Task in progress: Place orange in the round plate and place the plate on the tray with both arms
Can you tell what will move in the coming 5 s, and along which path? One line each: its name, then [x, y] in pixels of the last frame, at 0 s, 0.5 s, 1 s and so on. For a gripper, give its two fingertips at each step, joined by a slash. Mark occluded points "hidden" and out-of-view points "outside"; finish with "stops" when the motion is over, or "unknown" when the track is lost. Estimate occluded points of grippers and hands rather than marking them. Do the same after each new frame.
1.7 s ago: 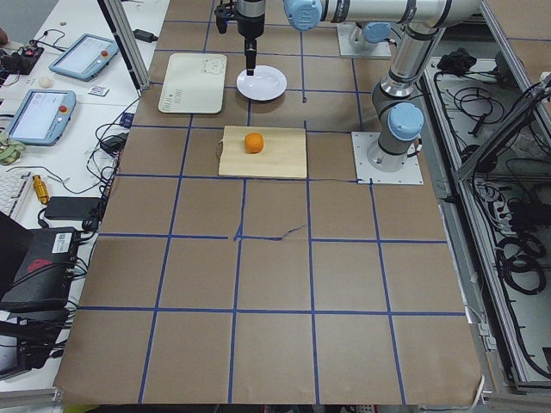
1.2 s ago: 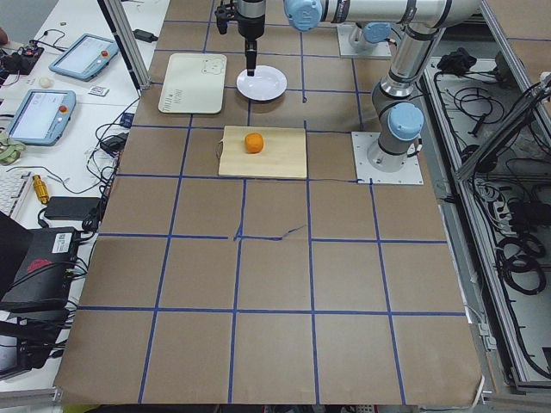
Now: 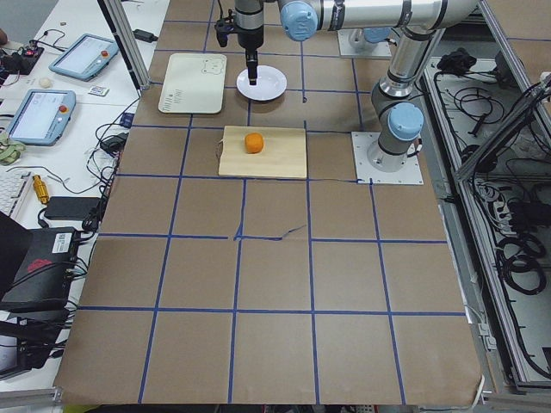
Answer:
orange: [254, 143] [254, 143] [254, 143] [254, 143] [254, 143] [254, 143] [253, 138] [248, 118] [243, 98] hidden hidden
robot's left gripper: [254, 85]/[252, 67] [257, 89]/[255, 70] [257, 90]/[256, 72] [256, 107]/[254, 89] [256, 131]/[252, 113] [255, 144]/[251, 126] [254, 153]/[251, 136] [249, 146]/[245, 133] [244, 109]/[238, 97] [253, 86]/[245, 74] [259, 81]/[252, 69]

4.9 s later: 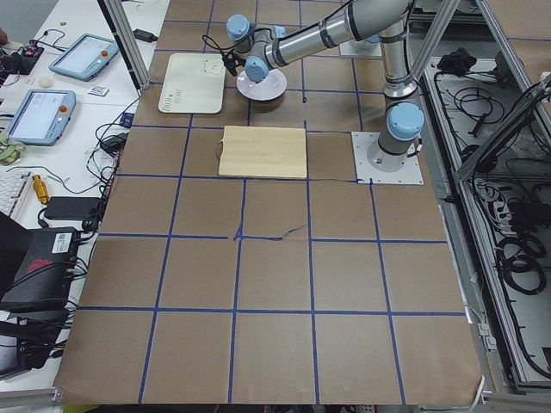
orange: hidden hidden [260, 80] [258, 81] [254, 81] [252, 82] [252, 82] [252, 82] [252, 83] [252, 83] [246, 79]
robot's left gripper: [258, 82]/[251, 71] [257, 77]/[248, 61] [240, 87]/[233, 69] [231, 88]/[225, 72] [238, 92]/[232, 76] [245, 91]/[241, 73] [248, 92]/[246, 74] [249, 92]/[246, 75] [249, 91]/[246, 74] [252, 90]/[250, 72] [252, 90]/[253, 73]
robot's right gripper: outside outside [245, 6]/outside [250, 39]/[253, 33] [259, 62]/[262, 58] [260, 70]/[263, 67] [261, 76]/[264, 72] [263, 79]/[266, 75] [265, 83]/[267, 80] [265, 82]/[266, 81] [261, 78]/[261, 78]

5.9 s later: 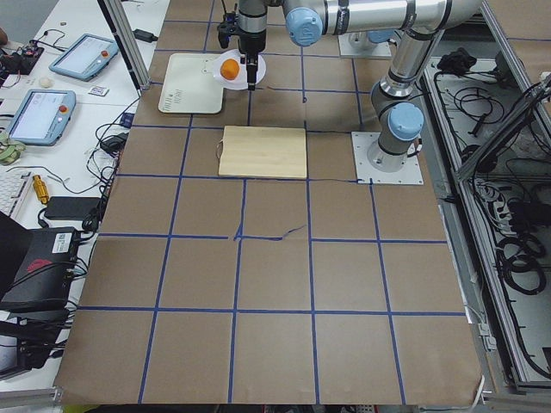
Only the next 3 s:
orange: [230, 70] [213, 74] [196, 78] [191, 79] stops
white round plate: [239, 70] [221, 73] [202, 76] [196, 77] stops
robot's right gripper: [244, 66]/[244, 65] [211, 62]/[212, 62] [203, 71]/[204, 71] [202, 68]/[204, 67] [199, 46]/[206, 40] [222, 11]/[227, 2] outside

